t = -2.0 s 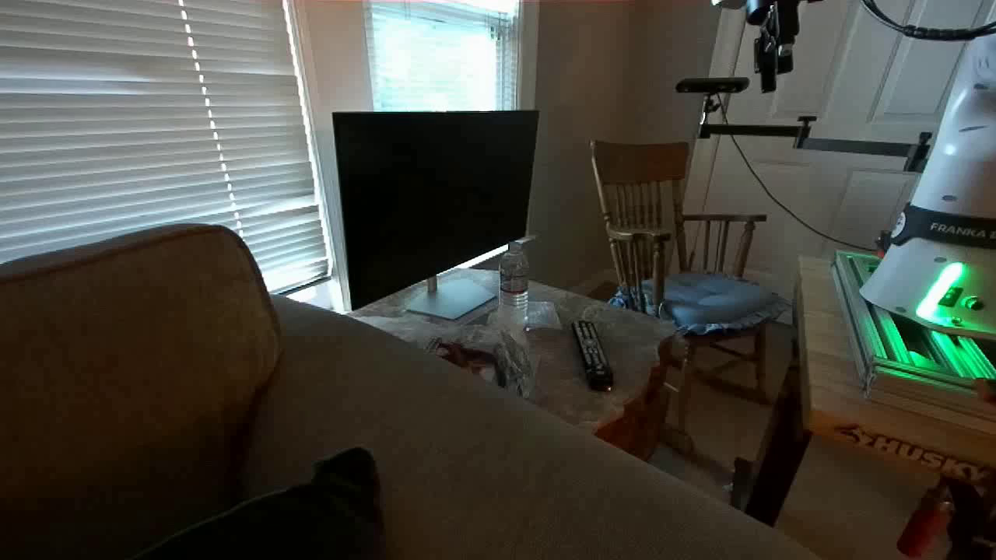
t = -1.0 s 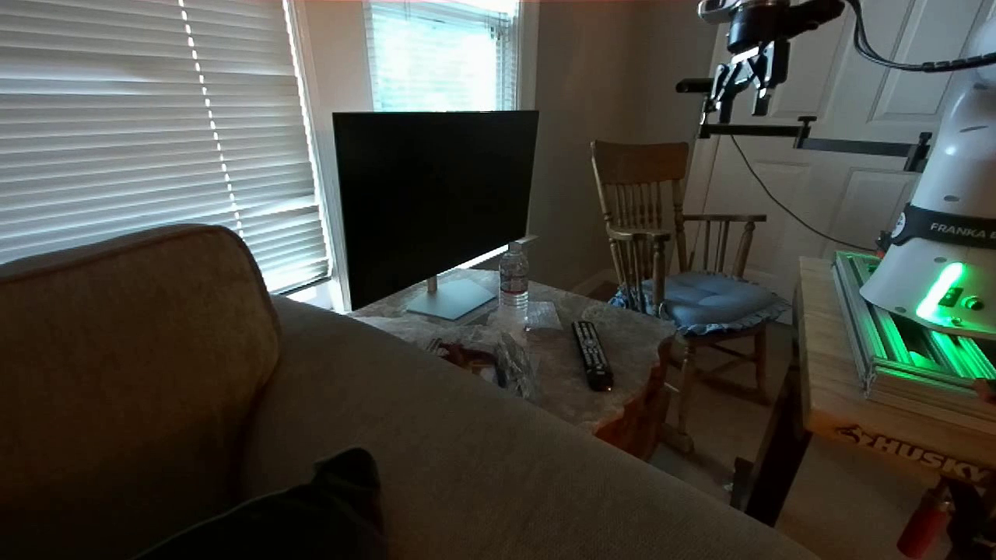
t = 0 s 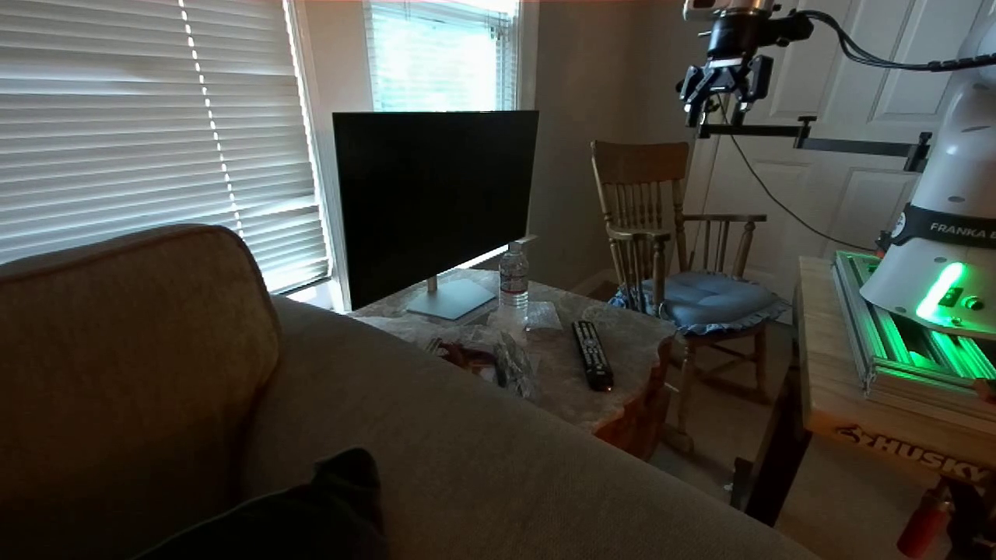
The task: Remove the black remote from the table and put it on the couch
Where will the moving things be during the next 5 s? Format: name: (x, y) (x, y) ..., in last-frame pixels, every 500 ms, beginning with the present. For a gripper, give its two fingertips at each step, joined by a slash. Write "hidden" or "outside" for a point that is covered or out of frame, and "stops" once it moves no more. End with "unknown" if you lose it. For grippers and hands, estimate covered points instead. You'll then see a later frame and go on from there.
gripper: (692, 126)/(732, 127) (648, 129)/(691, 138) (624, 161)/(672, 172) (612, 197)/(658, 207) (605, 225)/(649, 234) (604, 227)/(648, 237) (587, 239)/(632, 249) (572, 265)/(615, 273) (571, 296)/(613, 301) (565, 311)/(607, 316) (568, 324)/(608, 328)

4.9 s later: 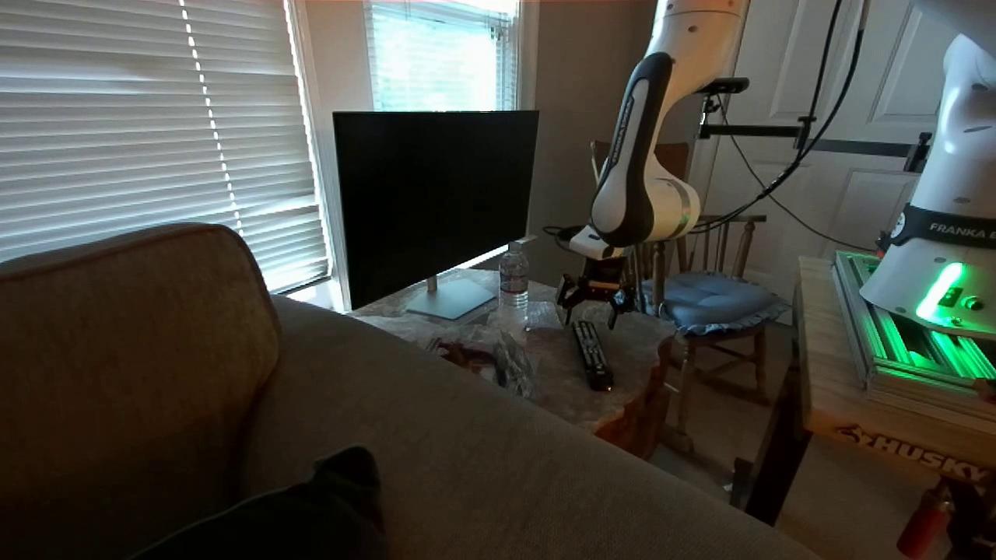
black remote: (593, 355) (593, 355) (593, 355) (593, 355) (592, 355) (593, 346) (595, 337) (590, 323) (584, 324) (590, 328) (601, 348)
gripper: (567, 323)/(608, 326) (568, 331)/(608, 334) (567, 334)/(606, 337) (565, 337)/(599, 340) (569, 340)/(591, 342) (569, 335)/(590, 338) (578, 325)/(601, 330) (578, 313)/(604, 322) (582, 313)/(608, 324) (598, 323)/(626, 335) (597, 321)/(625, 333)

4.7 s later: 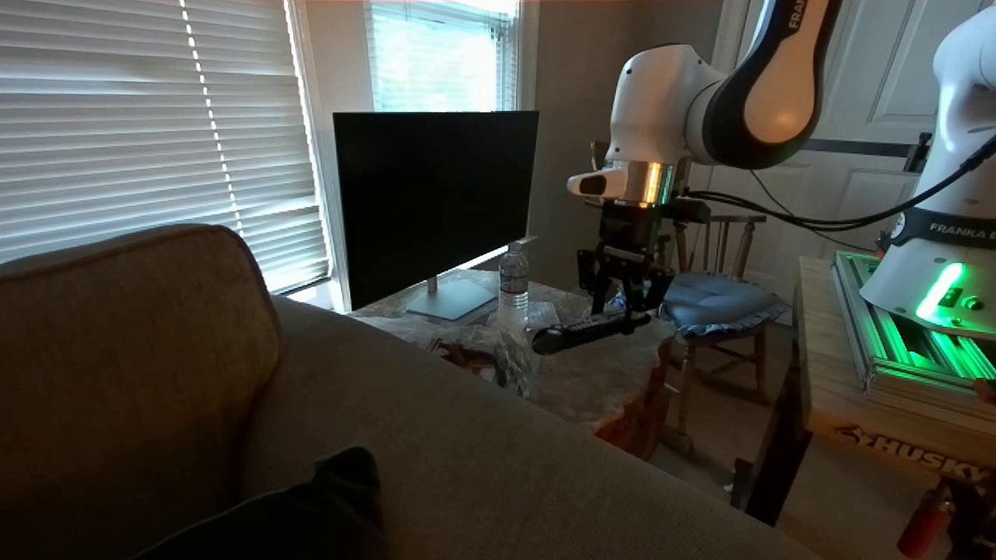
black remote: (593, 330) (605, 357) (612, 384) (607, 413) (599, 437) (596, 465) (591, 462) (586, 455) (588, 461) (586, 471) (584, 481)
gripper: (597, 321)/(625, 333) (603, 330)/(630, 342) (632, 379)/(658, 398) (637, 409)/(654, 436) (634, 435)/(633, 463) (634, 468)/(626, 500) (631, 465)/(622, 496) (624, 458)/(610, 486) (626, 462)/(611, 493) (630, 479)/(615, 516) (626, 482)/(611, 521)

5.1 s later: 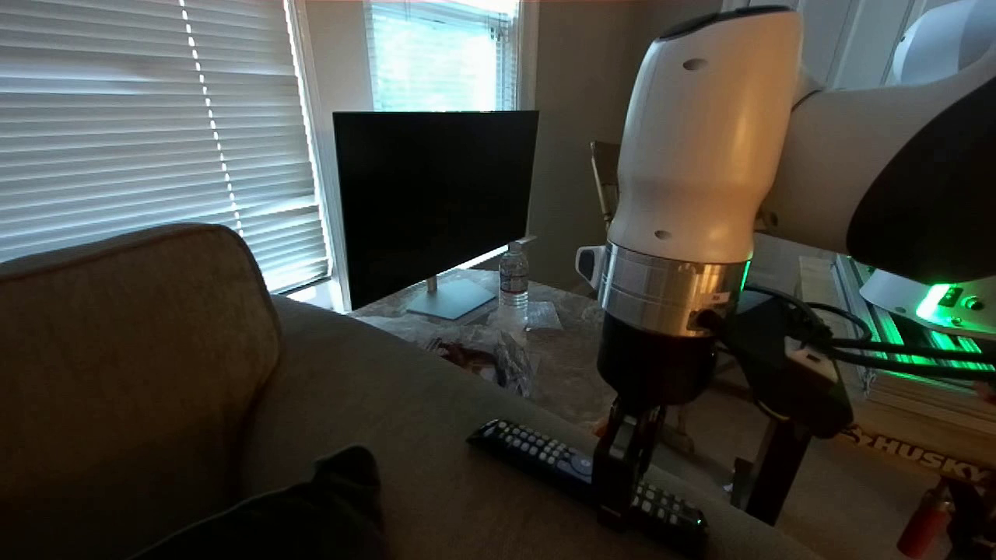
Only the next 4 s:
gripper: (626, 482)/(610, 521) (627, 468)/(600, 527) (643, 466)/(615, 540) (665, 414)/(642, 481) (684, 333)/(667, 382) (723, 245)/(729, 277) (732, 174)/(759, 186) (738, 154)/(777, 153) (740, 154)/(779, 154)

